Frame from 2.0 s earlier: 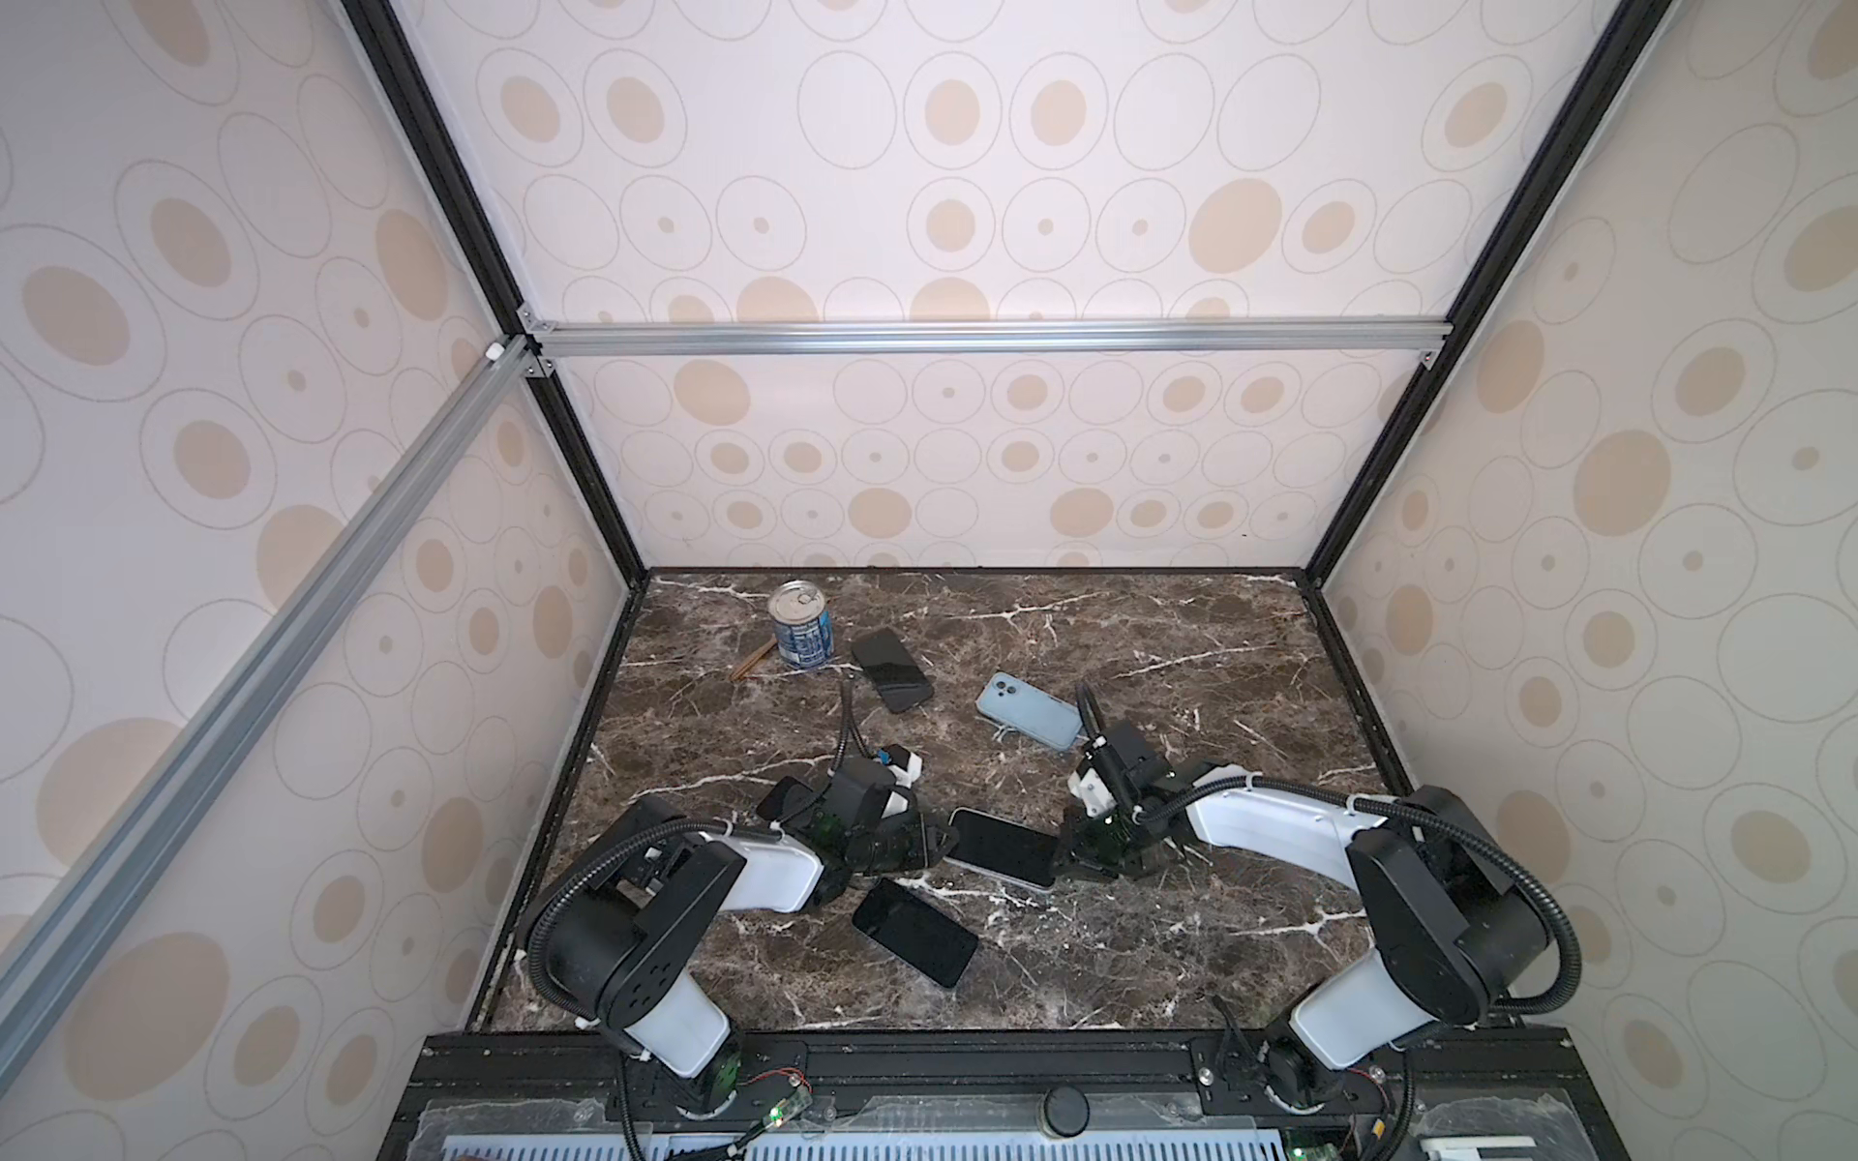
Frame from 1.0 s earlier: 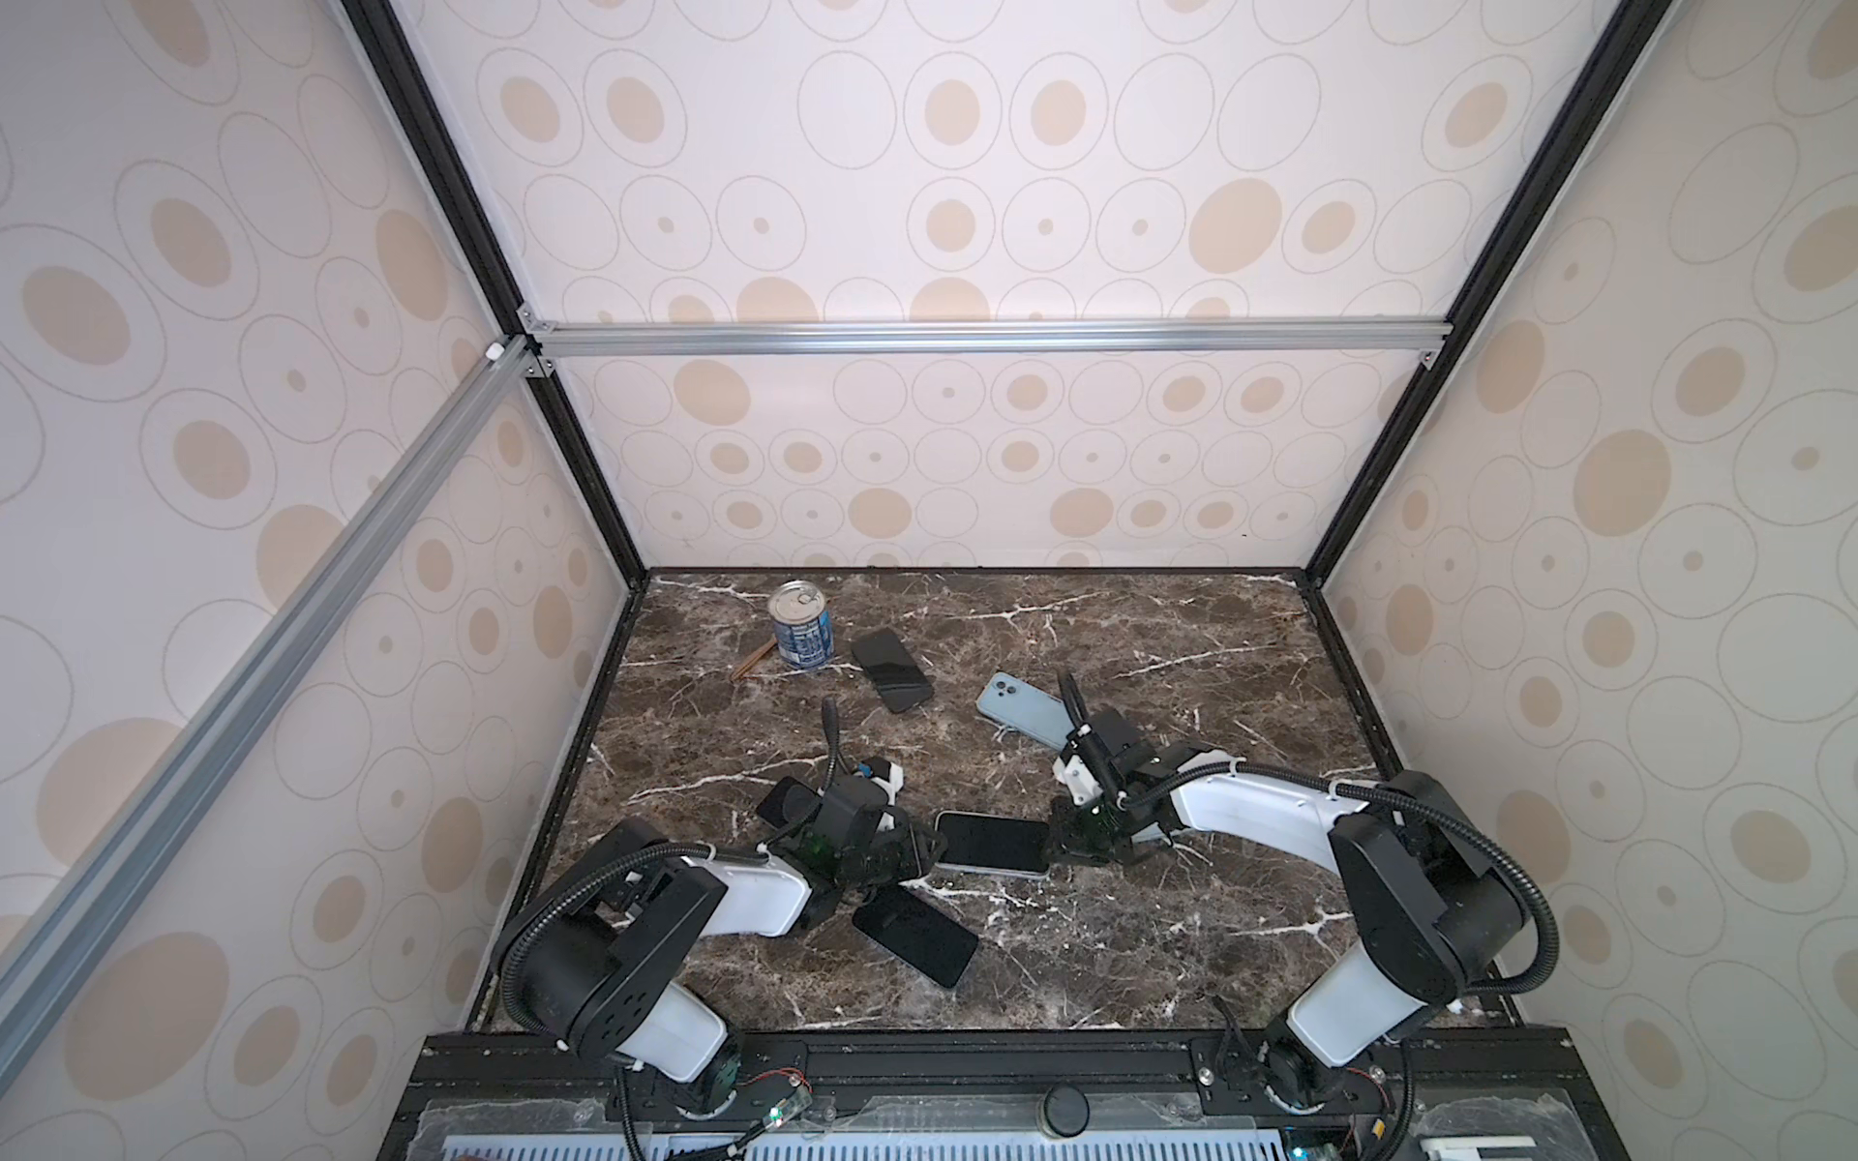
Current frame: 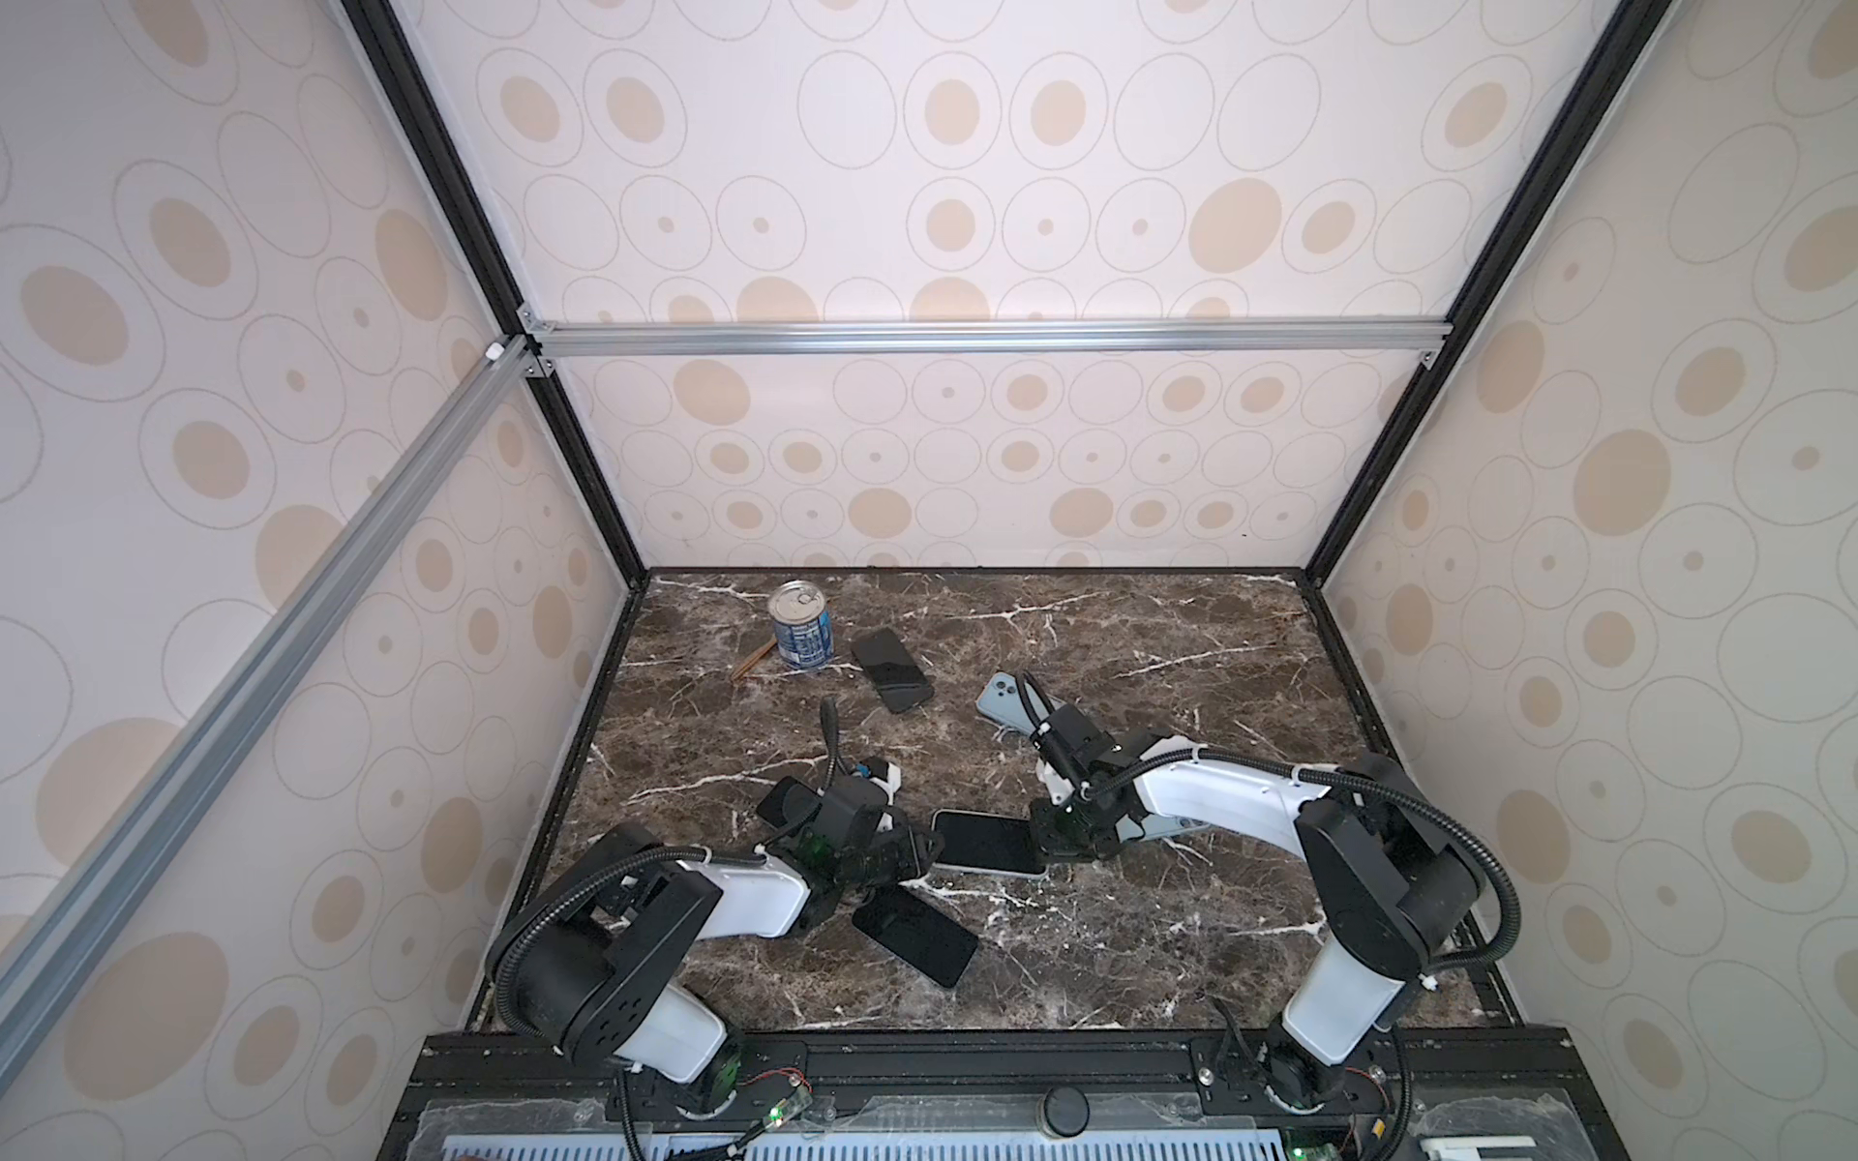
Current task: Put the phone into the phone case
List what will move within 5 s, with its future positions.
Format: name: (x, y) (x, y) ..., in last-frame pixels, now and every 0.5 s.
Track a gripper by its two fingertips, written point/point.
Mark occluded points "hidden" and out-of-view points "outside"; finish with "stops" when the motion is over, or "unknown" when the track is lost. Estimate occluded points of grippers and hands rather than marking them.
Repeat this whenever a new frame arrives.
black phone in pale case: (987, 842) (990, 842) (987, 842) (987, 842) (987, 842) (987, 842) (987, 842) (987, 842) (980, 833) (945, 789) (910, 746)
left gripper: (926, 862)/(926, 845) (929, 836)/(929, 821) (929, 842)/(929, 827) (929, 844)/(929, 829) (929, 845)/(929, 830) (893, 761)/(896, 744) (869, 783)/(881, 742) (861, 789)/(874, 744) (854, 786)/(866, 742) (843, 782)/(854, 737) (833, 779)/(841, 732)
right gripper: (1034, 848)/(1034, 830) (1054, 824)/(1054, 807) (1042, 830)/(1039, 813) (1034, 834)/(1029, 817) (1028, 836)/(1022, 819) (1011, 779)/(991, 756) (1026, 822)/(993, 803) (1020, 855)/(1004, 820) (1001, 864)/(1006, 814) (958, 819)/(971, 775) (914, 773)/(936, 736)

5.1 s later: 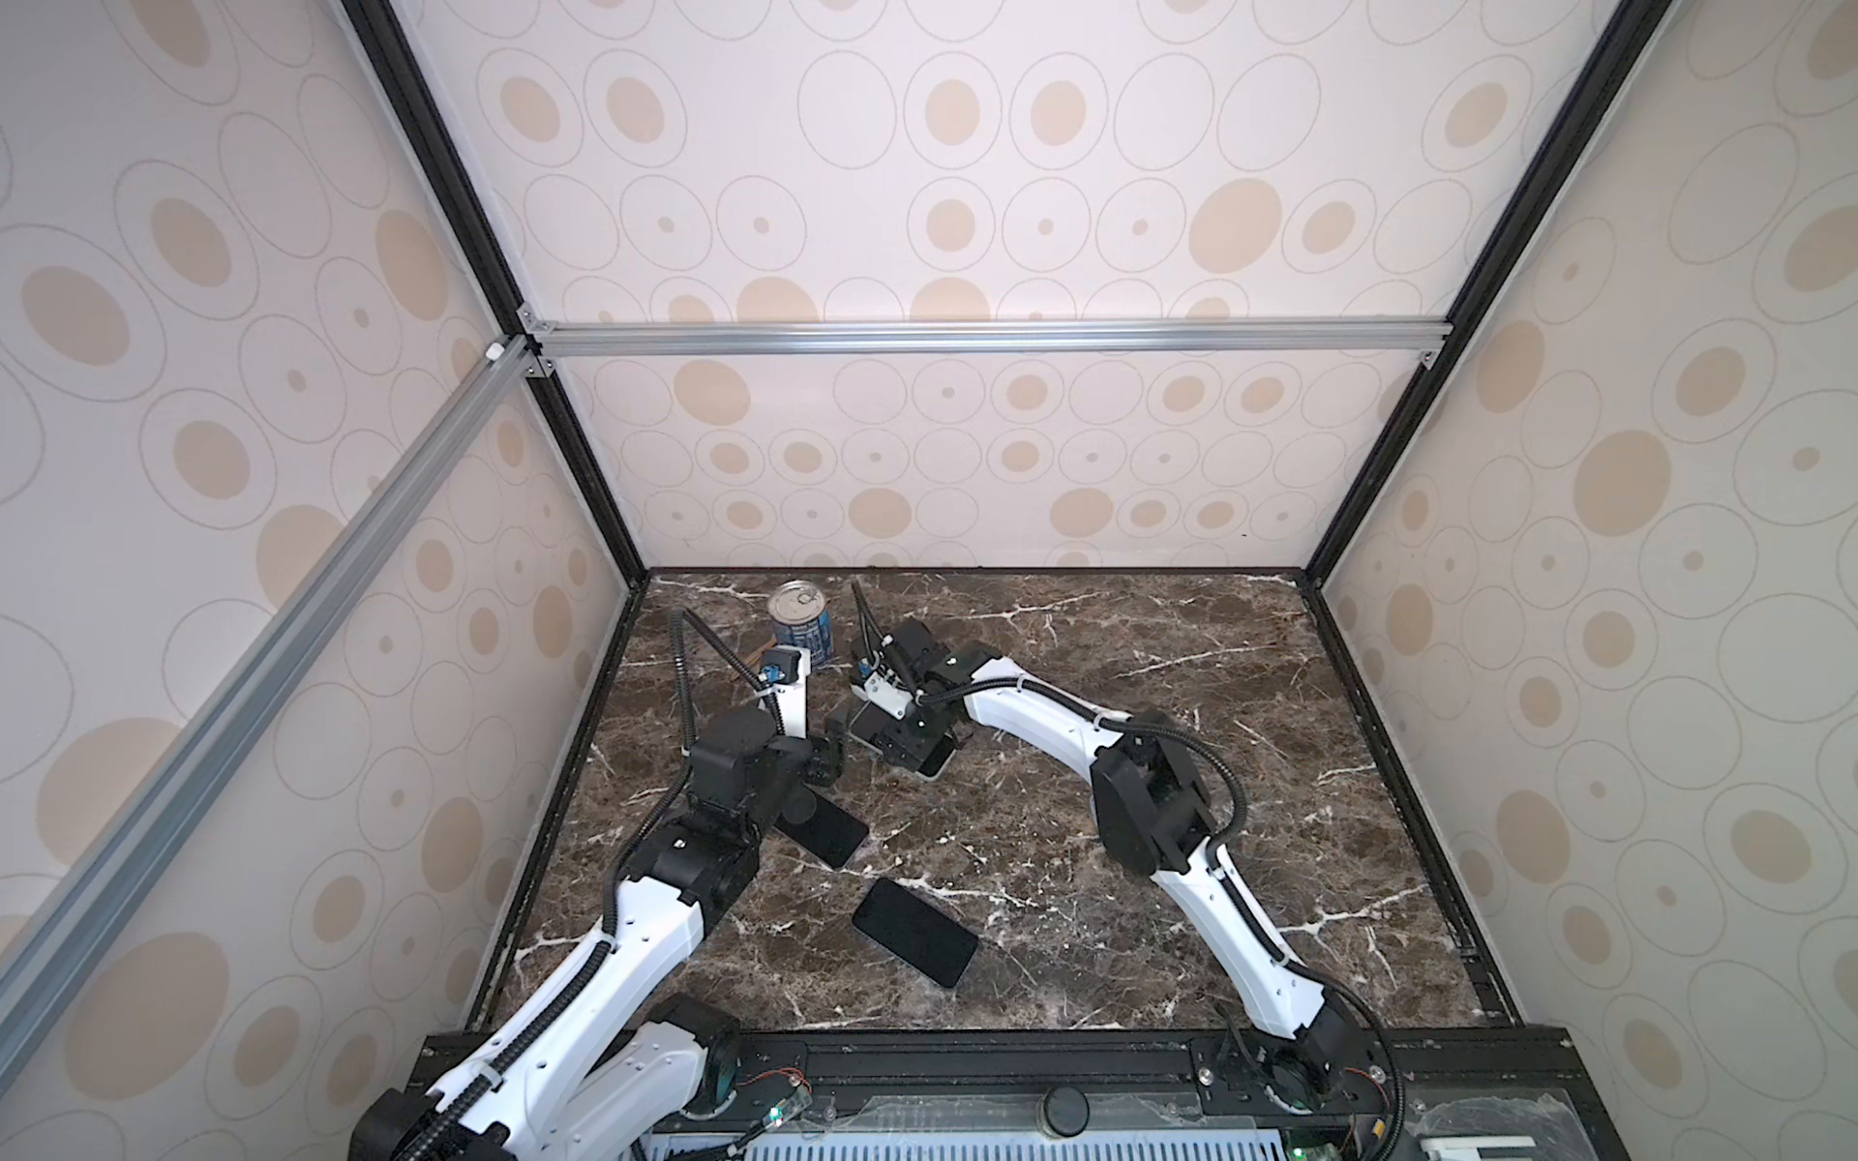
black phone: (915, 932) (915, 932) (915, 932) (915, 932) (914, 932) (914, 935) (932, 938) (962, 934) (970, 925) (964, 908) (961, 898)
left gripper: (830, 778)/(839, 731) (829, 780)/(838, 731) (828, 783)/(837, 731) (824, 816)/(839, 760) (814, 823)/(825, 773) (806, 826)/(818, 774) (822, 824)/(833, 775) (844, 834)/(852, 784) (865, 848)/(867, 801) (888, 860)/(886, 815) (910, 871)/(910, 834)
right gripper: (906, 763)/(929, 729) (928, 848)/(954, 810) (950, 933)/(978, 891) (935, 987)/(967, 940) (909, 980)/(943, 932) (914, 978)/(943, 932) (938, 978)/(963, 935) (978, 978)/(1000, 935) (992, 973)/(1012, 929) (988, 959)/(1010, 915) (984, 951)/(1007, 908)

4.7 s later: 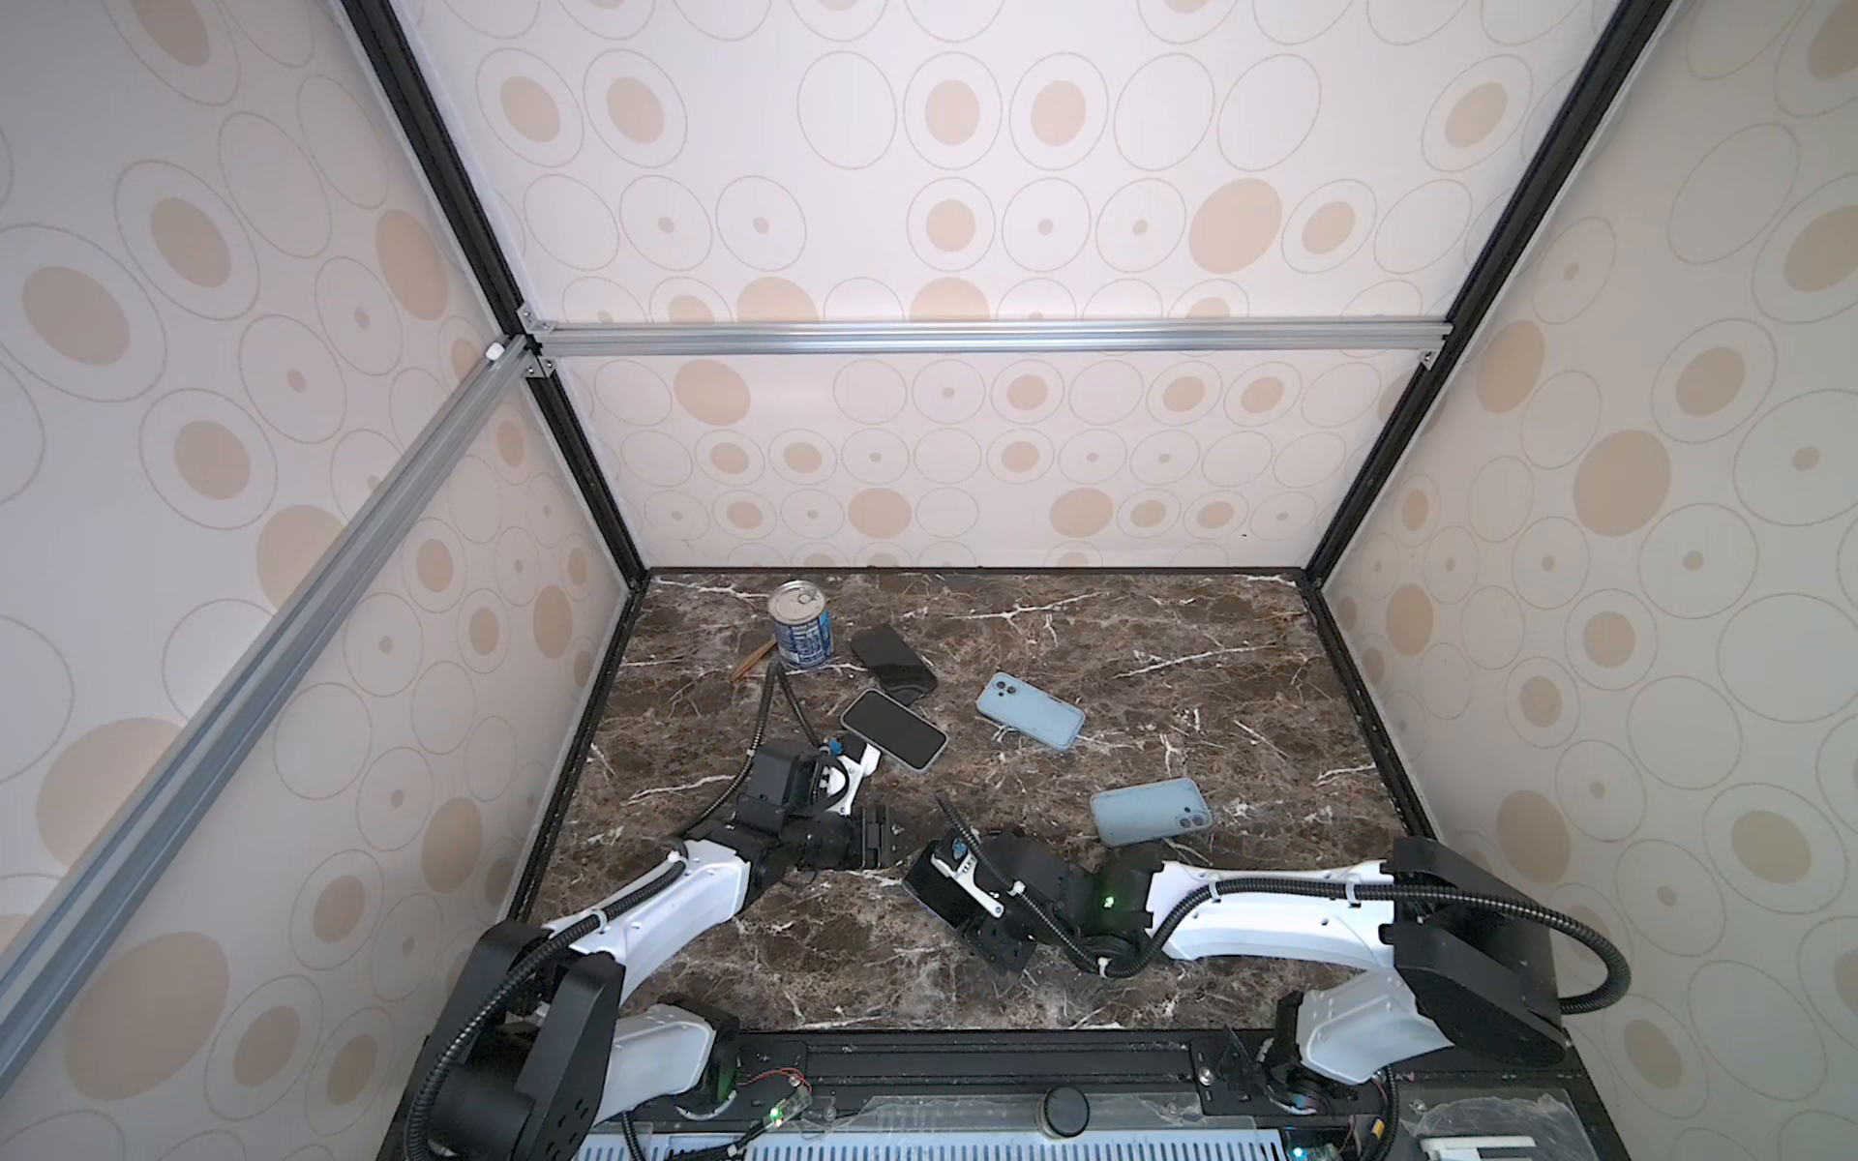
black phone: (961, 900) (961, 897) (954, 864) (938, 745) (928, 686) (922, 659) (931, 672) (941, 685) (947, 688) (990, 675) (1146, 679)
left gripper: (897, 862)/(894, 819) (919, 877)/(921, 845) (925, 859)/(926, 830) (903, 753)/(901, 729) (888, 707)/(891, 682) (881, 686)/(889, 661) (886, 693)/(893, 672) (891, 700)/(897, 682) (899, 701)/(905, 684) (897, 675)/(885, 652) (995, 735)/(996, 705)
right gripper: (984, 952)/(1007, 908) (984, 950)/(1007, 908) (963, 931)/(989, 890) (1002, 842)/(980, 797) (1023, 759)/(1023, 711) (1030, 697)/(1064, 650) (1015, 697)/(1041, 662) (999, 697)/(1019, 673) (991, 695)/(1011, 673) (1022, 686)/(1040, 668) (1152, 700)/(1167, 682)

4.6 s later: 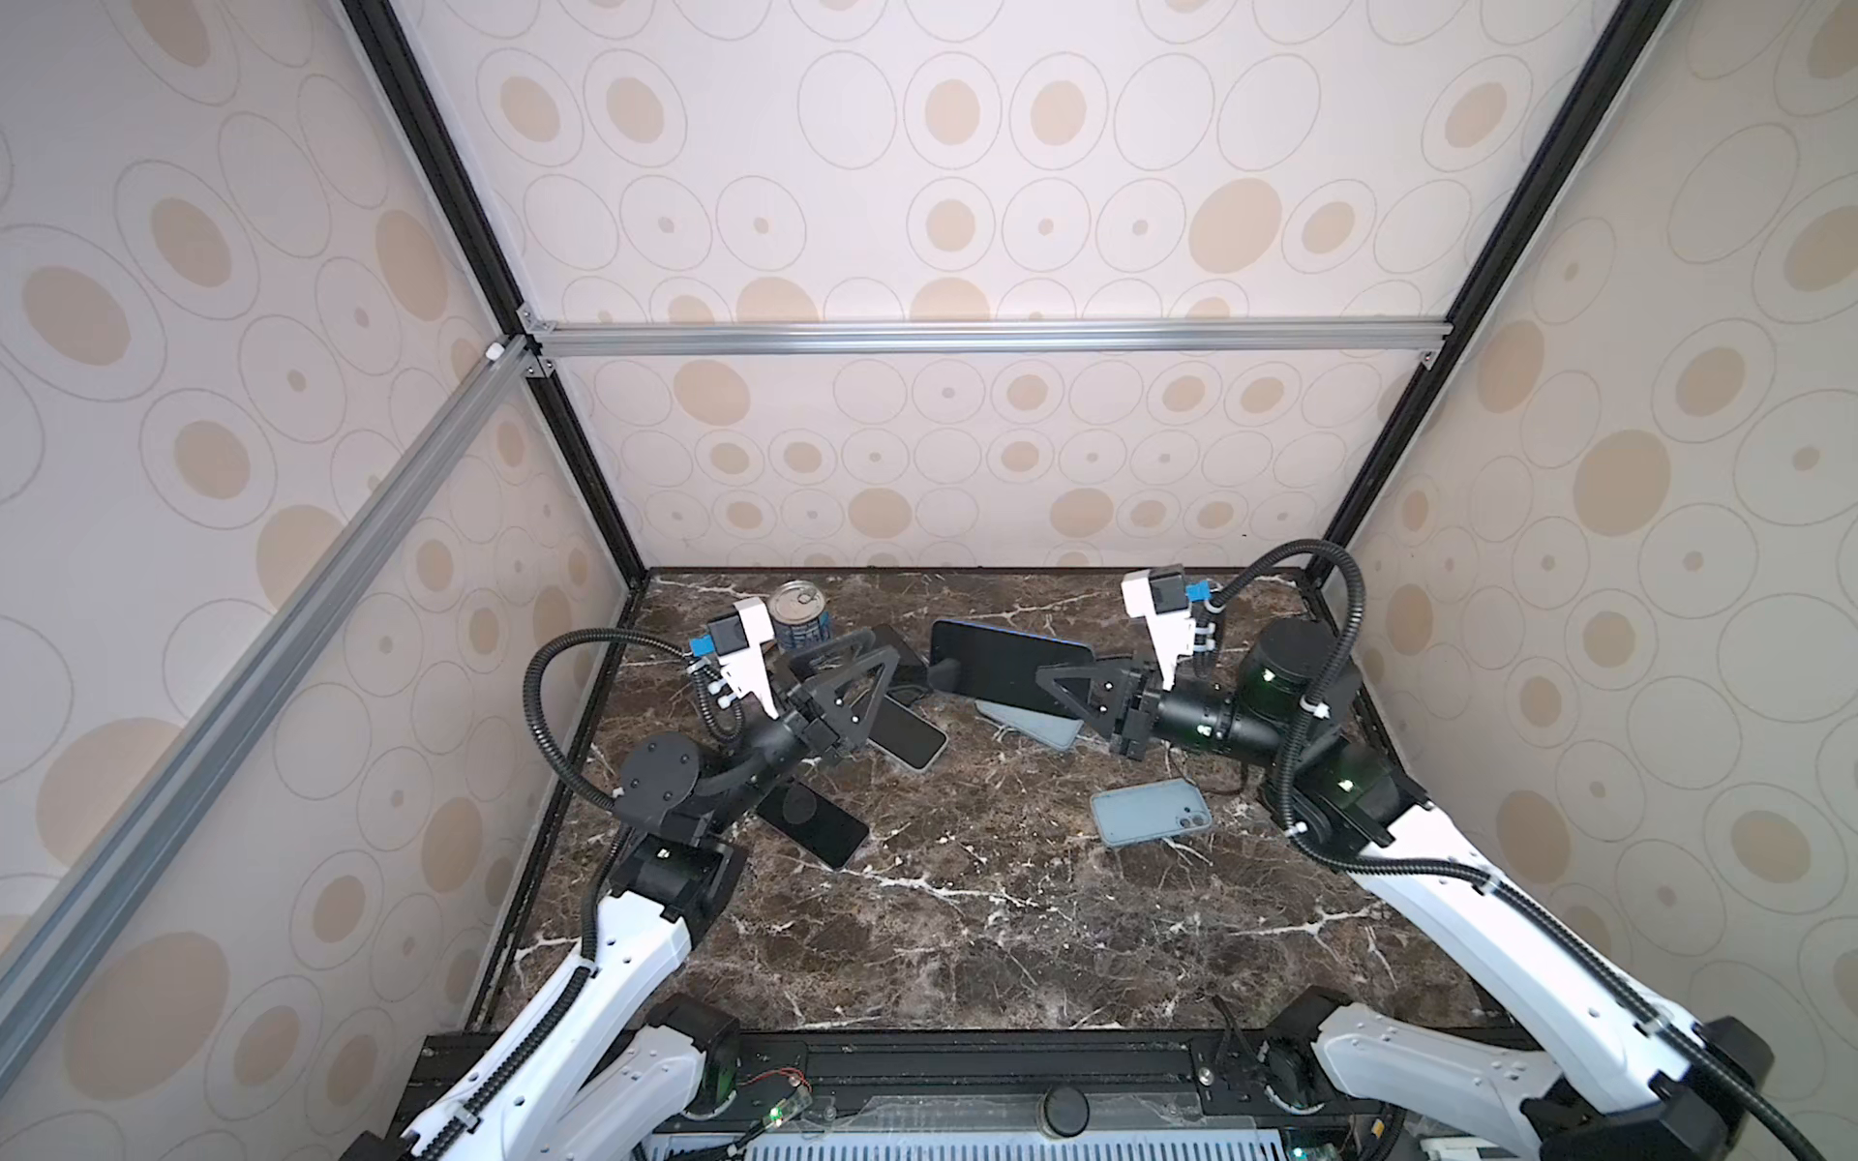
black phone: (1010, 668) (1180, 682) (1248, 683) (1245, 687) (1248, 679) (1222, 679) (1211, 684) (1233, 683) (1228, 690) (1205, 695) (1194, 695)
light blue phone case: (1150, 810) (1150, 810) (1150, 810) (1150, 810) (1147, 807) (1101, 839) (1076, 859) (1071, 861) (1055, 867) (1031, 882) (1016, 891)
left gripper: (894, 662)/(874, 636) (1020, 754)/(1026, 723) (1080, 823)/(1094, 794) (1112, 822)/(1131, 795) (1112, 819)/(1135, 792) (1074, 892)/(1086, 868) (1064, 899)/(1075, 879) (1063, 829)/(1086, 809) (1037, 840)/(1060, 819) (1005, 862)/(1026, 838) (999, 863)/(1023, 841)
right gripper: (1039, 682)/(1057, 665) (1180, 704)/(1195, 686) (1247, 711)/(1259, 693) (1245, 711)/(1259, 694) (1251, 708)/(1263, 691) (1219, 706)/(1234, 689) (1209, 709)/(1226, 691) (1236, 712)/(1250, 694) (1233, 715)/(1247, 698) (1211, 717)/(1225, 700) (1201, 715)/(1215, 698)

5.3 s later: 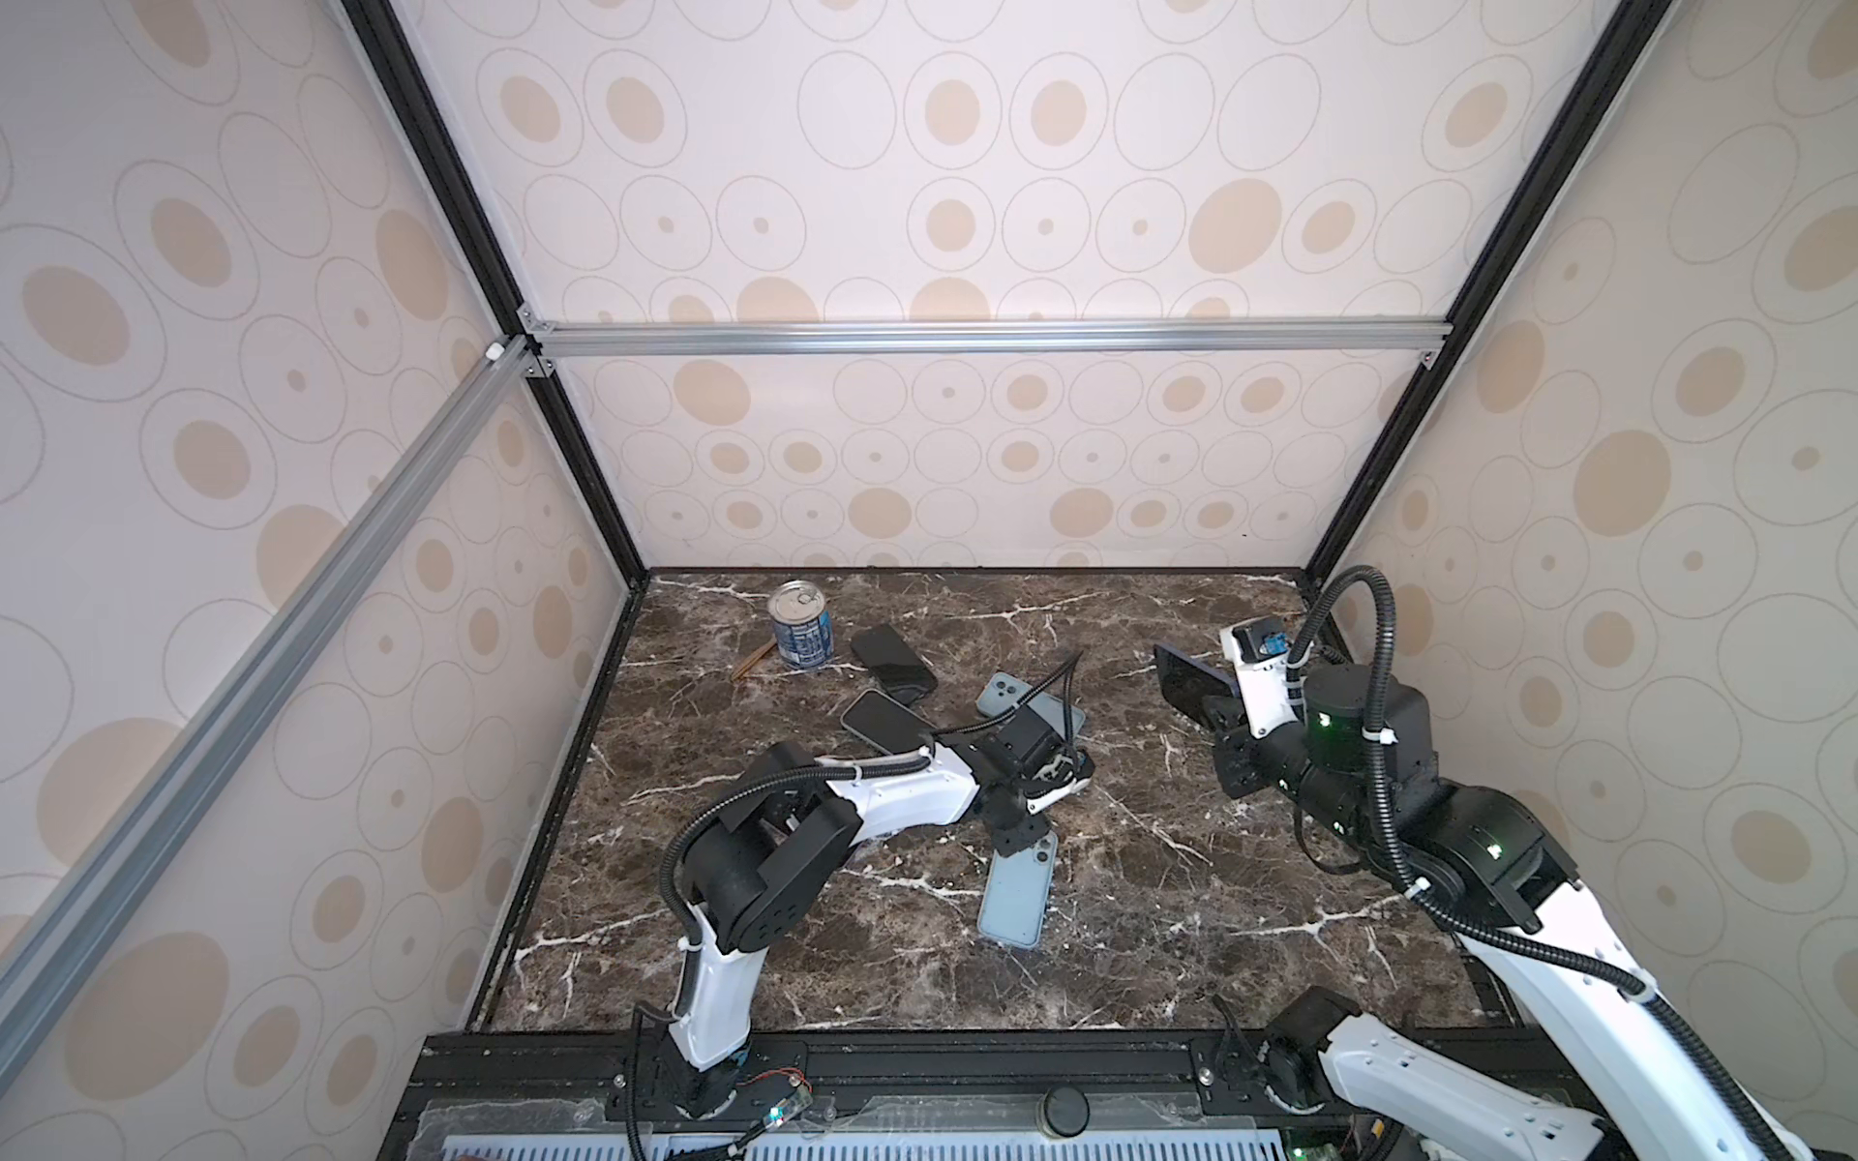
black phone: (1202, 694) (1191, 704) (1158, 735) (1110, 783) (1083, 815) (1057, 848) (1057, 853) (1059, 856) (1040, 849) (1027, 836) (1029, 833)
light blue phone case: (1016, 888) (1035, 859) (1040, 848) (1034, 861) (1040, 865) (1045, 868) (1053, 875) (1059, 873) (1043, 861) (1025, 845) (1024, 842)
left gripper: (1010, 853)/(1036, 836) (1003, 841)/(1026, 820) (987, 845)/(1002, 820) (976, 865)/(983, 840) (981, 873)/(985, 851) (987, 882)/(987, 862) (995, 897)/(998, 877) (1004, 914)/(1007, 894) (981, 884)/(981, 861) (966, 870)/(968, 846) (962, 868)/(962, 847)
right gripper: (1208, 714)/(1222, 697) (1196, 724)/(1210, 707) (1162, 751)/(1174, 734) (1122, 792)/(1129, 775) (1104, 821)/(1109, 804) (1086, 850)/(1089, 833) (1091, 854)/(1094, 837) (1097, 858)/(1100, 841) (1078, 849)/(1081, 832) (1065, 834)/(1068, 816) (1074, 830)/(1075, 813)

